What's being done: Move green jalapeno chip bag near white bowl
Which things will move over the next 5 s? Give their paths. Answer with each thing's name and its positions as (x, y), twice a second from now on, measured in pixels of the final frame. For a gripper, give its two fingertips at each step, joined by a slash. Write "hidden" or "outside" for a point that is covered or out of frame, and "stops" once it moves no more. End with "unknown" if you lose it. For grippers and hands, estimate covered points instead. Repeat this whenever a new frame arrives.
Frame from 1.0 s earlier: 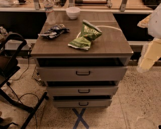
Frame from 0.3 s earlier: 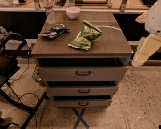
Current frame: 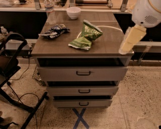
green jalapeno chip bag: (86, 36) (86, 36) (86, 36) (86, 36) (86, 36) (86, 36) (86, 34) (86, 34) (86, 33) (87, 31) (89, 26)
robot gripper with yellow fingers: (122, 53)/(127, 11) (107, 40)/(116, 5) (100, 37)/(109, 4) (97, 39)/(104, 8) (89, 44)/(93, 19) (84, 47)/(87, 28) (80, 46)/(84, 35) (80, 43)/(82, 37) (80, 42)/(82, 38) (81, 40)/(83, 36) (83, 34)/(84, 30)

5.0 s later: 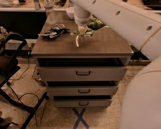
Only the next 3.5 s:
green jalapeno chip bag: (89, 26) (96, 6) (98, 1) (98, 3) (97, 10) stops
robot gripper with yellow fingers: (83, 34)/(84, 30) (91, 12)/(93, 9) (94, 6)/(95, 3) (94, 8)/(95, 5) (93, 15)/(95, 12) stops

